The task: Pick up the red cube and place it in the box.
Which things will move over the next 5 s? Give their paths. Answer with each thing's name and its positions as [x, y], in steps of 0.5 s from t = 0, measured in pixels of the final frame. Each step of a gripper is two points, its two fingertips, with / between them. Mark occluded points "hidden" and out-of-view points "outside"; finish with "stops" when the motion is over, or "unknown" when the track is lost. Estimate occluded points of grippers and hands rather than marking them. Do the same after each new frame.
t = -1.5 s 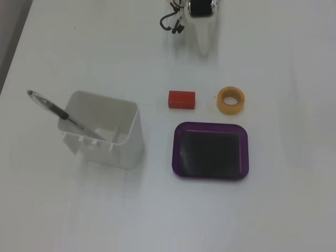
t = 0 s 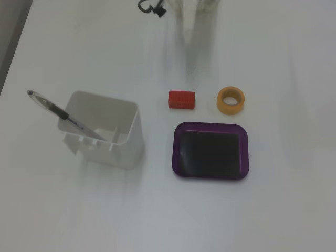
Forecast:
red cube: [182, 100] [182, 100] [182, 100] [182, 100] [182, 96] [195, 83] [233, 88] [219, 115] [205, 142] [204, 143] [202, 144]
gripper: [186, 46]/[186, 46] [188, 60]/[189, 70] [186, 88]/[187, 105] [186, 91]/[187, 108] [186, 94]/[186, 99] [205, 76]/[206, 79] [239, 98]/[242, 100] [195, 140]/[195, 144] [209, 141]/[210, 145] [205, 143]/[205, 147] [205, 137]/[206, 147]

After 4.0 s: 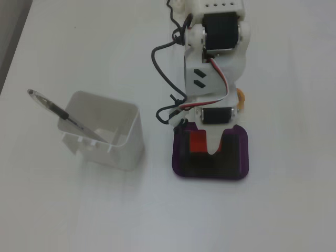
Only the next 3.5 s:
gripper: [209, 141]/[210, 145] [205, 143]/[205, 147] [205, 137]/[206, 147] [213, 102]/[216, 113] [207, 22]/[210, 28] [200, 36]/[203, 40] [199, 60]/[201, 62] [199, 66]/[198, 69]

